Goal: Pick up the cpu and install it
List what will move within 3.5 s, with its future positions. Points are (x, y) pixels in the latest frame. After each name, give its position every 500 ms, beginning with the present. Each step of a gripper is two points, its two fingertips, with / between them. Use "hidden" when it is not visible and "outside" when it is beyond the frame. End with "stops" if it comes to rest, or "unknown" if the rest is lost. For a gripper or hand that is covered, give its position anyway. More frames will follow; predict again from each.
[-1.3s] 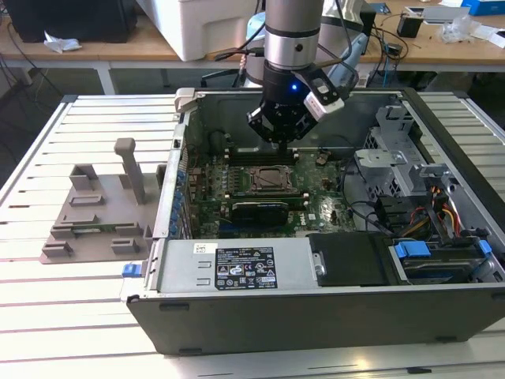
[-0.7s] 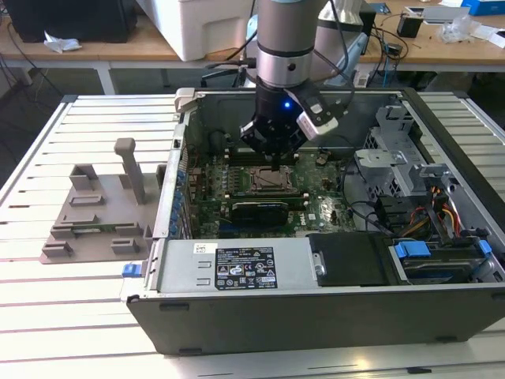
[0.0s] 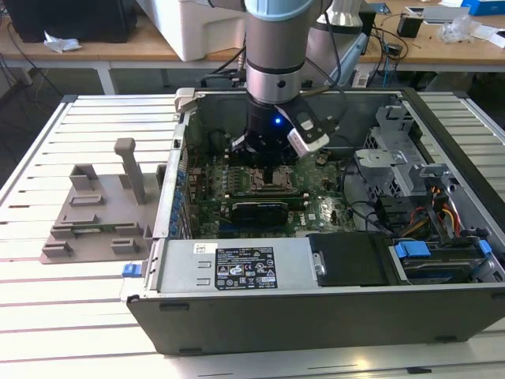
gripper: (266, 181)/(266, 181) (251, 195)/(250, 195) (248, 190)/(248, 190) (248, 190)/(248, 190) (249, 185)/(249, 185) (259, 185)/(258, 185) (266, 183)/(266, 183) (273, 178)/(273, 178)

